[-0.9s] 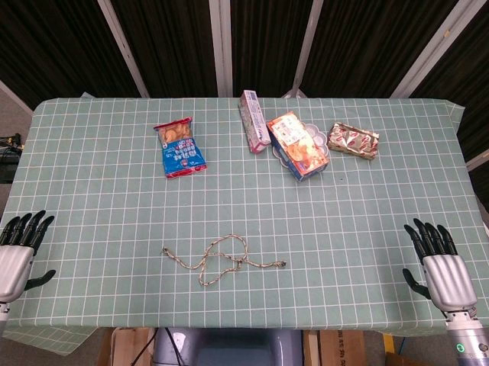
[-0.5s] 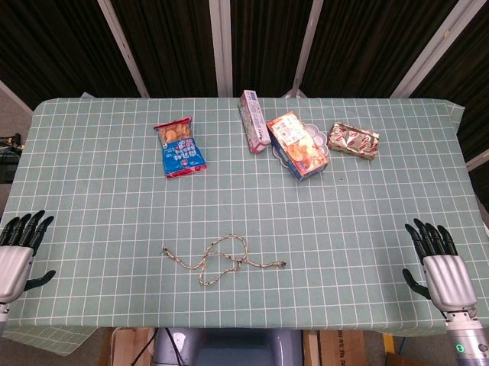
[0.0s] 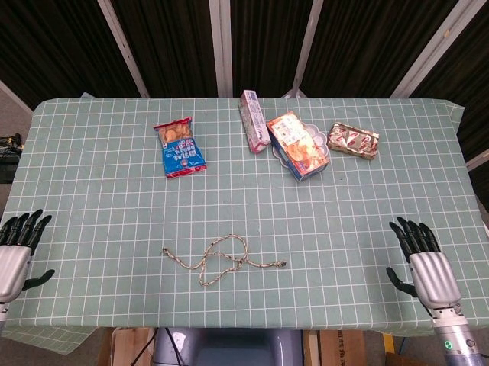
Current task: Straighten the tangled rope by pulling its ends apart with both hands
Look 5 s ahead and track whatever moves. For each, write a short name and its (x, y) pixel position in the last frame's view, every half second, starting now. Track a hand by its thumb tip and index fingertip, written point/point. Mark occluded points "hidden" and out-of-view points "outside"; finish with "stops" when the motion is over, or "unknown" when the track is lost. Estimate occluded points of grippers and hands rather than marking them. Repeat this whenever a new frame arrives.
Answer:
left robot hand: (53, 271)/(51, 217) (53, 269)/(50, 215) (52, 268)/(49, 213) (53, 268)/(49, 213) (53, 268)/(49, 213) (53, 268)/(49, 213) (54, 268)/(50, 213) (94, 252)/(99, 219) (152, 257)/(158, 238) (177, 265)/(181, 254) (180, 267)/(183, 260)
right robot hand: (388, 268)/(390, 223) (323, 265)/(318, 246) (276, 271)/(272, 256) (272, 271)/(271, 261) (269, 271)/(268, 262) (268, 270)/(268, 264) (269, 269)/(269, 265) (270, 272)/(270, 268) (275, 270)/(275, 266) (279, 268)/(280, 264) (283, 266)/(283, 262)

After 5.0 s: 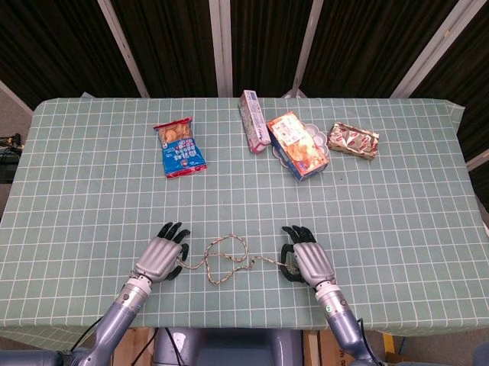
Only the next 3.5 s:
beige braided rope: (231, 259) (233, 259) (234, 254) (237, 246) (243, 236) (248, 236) (248, 242) (248, 244)
left robot hand: (180, 267)/(183, 260) (184, 265)/(186, 262) (166, 256)/(168, 252) (138, 244)/(139, 240) (114, 241)/(115, 237) (112, 242)/(113, 238) (115, 245)/(115, 241) (112, 260)/(118, 226)
right robot hand: (283, 266)/(283, 262) (284, 265)/(284, 261) (300, 255)/(301, 252) (331, 242)/(332, 238) (363, 236)/(365, 232) (374, 236)/(375, 233) (377, 239)/(378, 236) (377, 246)/(388, 232)

